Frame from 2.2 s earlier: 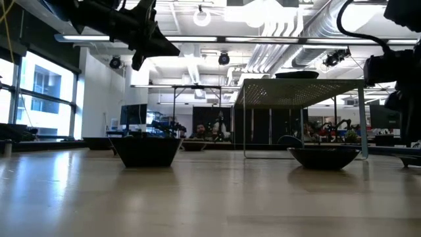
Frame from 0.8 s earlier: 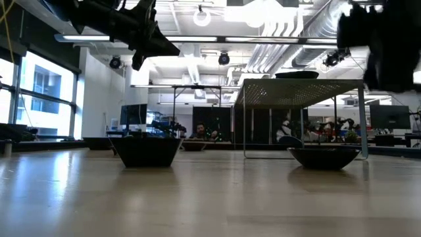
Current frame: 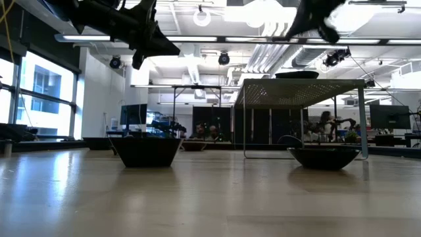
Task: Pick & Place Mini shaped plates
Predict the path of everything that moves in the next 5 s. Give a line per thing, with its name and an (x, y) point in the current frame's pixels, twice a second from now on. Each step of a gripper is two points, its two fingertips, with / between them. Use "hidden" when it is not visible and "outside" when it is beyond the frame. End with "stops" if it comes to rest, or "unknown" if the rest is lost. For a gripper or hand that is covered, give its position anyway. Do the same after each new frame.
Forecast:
robot's left gripper: (179, 52)/(179, 52) (179, 53)/(179, 53) (179, 53)/(179, 53) (175, 62)/(175, 62) (163, 63)/(163, 63) (108, 81)/(108, 78) (88, 87)/(83, 78) (62, 90)/(50, 77) outside outside outside
robot's right gripper: (285, 40)/(285, 40) (275, 88)/(275, 88) (275, 89)/(277, 90) (271, 51)/(271, 51) (269, 27)/(269, 27) (269, 25)/(269, 25) (269, 24)/(269, 24) (269, 22)/(269, 22) (269, 21)/(269, 21) (270, 18)/(270, 18) (271, 17)/(271, 17)

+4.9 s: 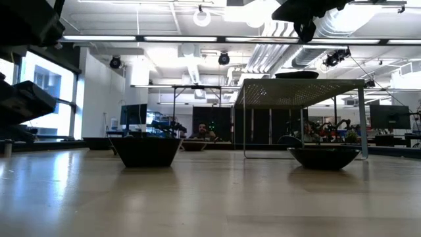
black leaf-shaped dish: hidden hidden (99, 33) (184, 40) (218, 37) (225, 32) (238, 32) (284, 48) (287, 62) (290, 74) (290, 74)
robot's left gripper: outside outside (35, 43)/(35, 43) (180, 46)/(180, 46) (202, 39)/(202, 39) (202, 38)/(202, 38) (202, 29)/(206, 21) (213, 8)/(213, 7) (203, 17)/(203, 17) (199, 22)/(199, 22) (181, 50)/(181, 50)
robot's right gripper: (271, 17)/(271, 17) (271, 17)/(271, 18) (271, 18)/(271, 18) (267, 14)/(267, 15) (241, 13)/(245, 21) (238, 28)/(238, 29) (250, 27)/(250, 27) (295, 49)/(295, 49) (301, 77)/(302, 77) (295, 50)/(297, 55) (295, 29)/(295, 30)

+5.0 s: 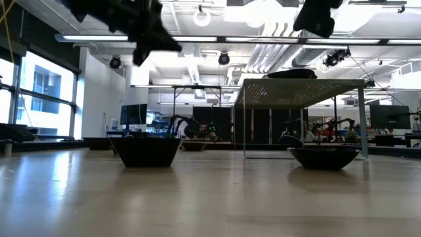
robot's left gripper: (181, 50)/(181, 50) (134, 105)/(134, 105) (121, 134)/(128, 130) (112, 150)/(118, 146) (121, 146)/(124, 144) (121, 148)/(126, 144) (122, 147)/(125, 145) (121, 148)/(125, 145) (121, 146)/(126, 142) (123, 152)/(125, 150) (157, 98)/(157, 98)
robot's right gripper: (295, 29)/(295, 30) (297, 17)/(297, 17) (294, 15)/(294, 15) (292, 12)/(292, 12) (292, 12)/(292, 12) (291, 12)/(291, 12) (291, 13)/(291, 13) (291, 13)/(291, 13) (291, 13)/(291, 13) (291, 13)/(291, 13) (274, 5)/(274, 5)

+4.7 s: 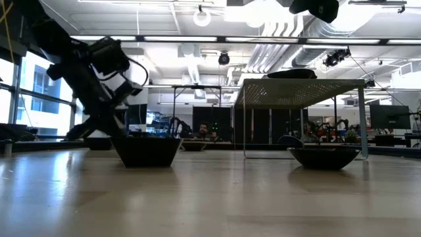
mini black square dish: hidden hidden (193, 23) (196, 16) (203, 12) (211, 19) (243, 45) (270, 73) hidden hidden hidden
robot's left gripper: (129, 142)/(129, 142) (174, 61)/(174, 61) (185, 24)/(185, 24) (188, 15)/(189, 15) (195, 13)/(195, 13) (194, 11)/(196, 7) (172, 12)/(177, 4) (176, 12)/(176, 12) stops
robot's right gripper: (291, 12)/(291, 13) (249, 6)/(250, 9) (216, 8)/(220, 13) (213, 5)/(216, 11) (214, 6)/(216, 10) (217, 11)/(217, 11) (247, 36)/(247, 36) (276, 76)/(276, 76) (276, 88)/(276, 88) (273, 79)/(277, 81) (272, 89)/(272, 89)

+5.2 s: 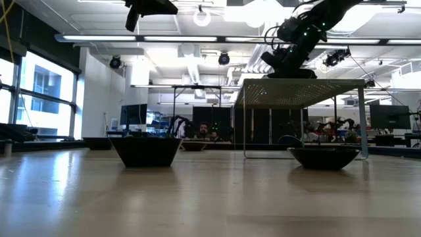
robot's left gripper: (177, 12)/(177, 12) (176, 15)/(176, 15) (175, 17)/(175, 17) (176, 16)/(176, 16) (176, 16)/(176, 16) (176, 15)/(176, 15) (176, 15)/(176, 15) (178, 16)/(178, 16) (188, 17)/(188, 17) (186, 29)/(186, 29) (178, 52)/(178, 52)
robot's right gripper: (272, 91)/(272, 91) (273, 92)/(274, 93) (268, 88)/(271, 90) (272, 94)/(273, 94) (272, 89)/(272, 89) (270, 85)/(270, 85) (270, 85)/(271, 86) (269, 58)/(269, 59) (289, 29)/(289, 29) (323, 34)/(324, 37) (339, 67)/(348, 80)

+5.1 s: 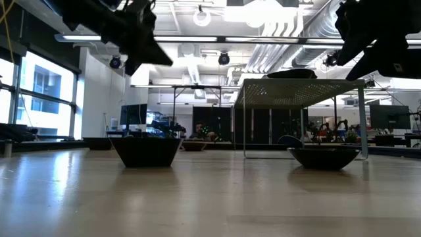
black rounded shallow bowl: (324, 158) (324, 158) (324, 158) (324, 158) (324, 158) (313, 159) (307, 84) (297, 70) (290, 63) (294, 72) (292, 74)
robot's left gripper: (172, 63)/(172, 63) (165, 73)/(165, 73) (165, 73)/(165, 73) (164, 74)/(164, 73) (164, 72)/(164, 72) (165, 72)/(165, 72) (165, 72)/(165, 72) (168, 68)/(168, 68) (168, 68)/(168, 68) (168, 67)/(168, 67) (163, 73)/(163, 73)
robot's right gripper: (339, 67)/(347, 80) (342, 94)/(358, 109) (334, 110)/(353, 122) (340, 138)/(356, 147) (337, 151)/(347, 159) (326, 151)/(329, 154) (326, 97)/(326, 98) (294, 19)/(294, 19) (285, 58)/(285, 58) (287, 66)/(286, 67) (287, 46)/(286, 47)

